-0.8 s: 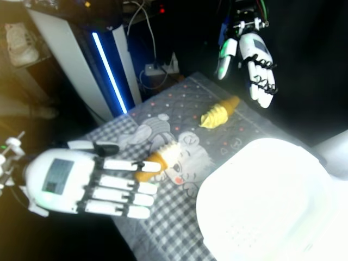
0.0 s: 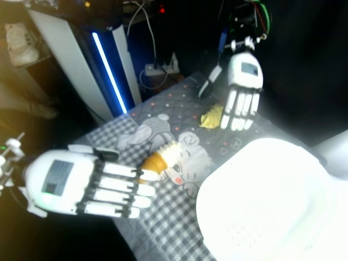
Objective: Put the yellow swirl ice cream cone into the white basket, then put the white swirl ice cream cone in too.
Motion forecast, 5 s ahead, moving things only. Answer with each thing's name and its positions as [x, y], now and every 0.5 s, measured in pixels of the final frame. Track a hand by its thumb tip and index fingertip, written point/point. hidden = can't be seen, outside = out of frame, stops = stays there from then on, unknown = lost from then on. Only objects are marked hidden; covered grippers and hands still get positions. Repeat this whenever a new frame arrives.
yellow swirl ice cream cone: [220, 113] [220, 113] [230, 107] [246, 100] [276, 138] [252, 167] [250, 172] [256, 173] [260, 177] [265, 182] [265, 182]
left robot hand: [118, 156]/[158, 176] [119, 157]/[159, 177] [120, 157]/[160, 176] [122, 157]/[162, 175] [132, 157]/[171, 171] [136, 155]/[175, 168] [138, 139]/[178, 151] [153, 126]/[189, 136] [170, 130]/[197, 136] [163, 142]/[187, 149] [162, 148]/[182, 155]
right robot hand: [201, 97]/[223, 128] [204, 107]/[219, 134] [214, 107]/[229, 124] [228, 100]/[243, 122] [255, 139]/[273, 165] [239, 154]/[279, 195] [225, 118]/[267, 140] [215, 80]/[255, 84] [209, 67]/[252, 67] [209, 70]/[252, 70] [210, 70]/[250, 71]

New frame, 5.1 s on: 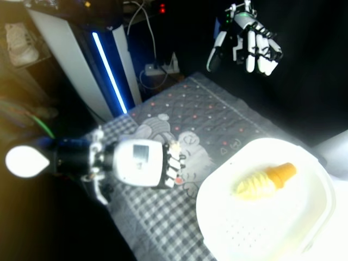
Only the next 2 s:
white swirl ice cream cone: [159, 162] [182, 169] hidden [258, 243] [258, 243]
left robot hand: [162, 148]/[183, 156] [172, 154]/[213, 173] [261, 182]/[300, 188] [258, 163]/[336, 183] [142, 103]/[223, 77]
right robot hand: [210, 71]/[250, 71] [212, 74]/[251, 79] [212, 78]/[252, 82] [205, 79]/[242, 88] [210, 68]/[253, 60]

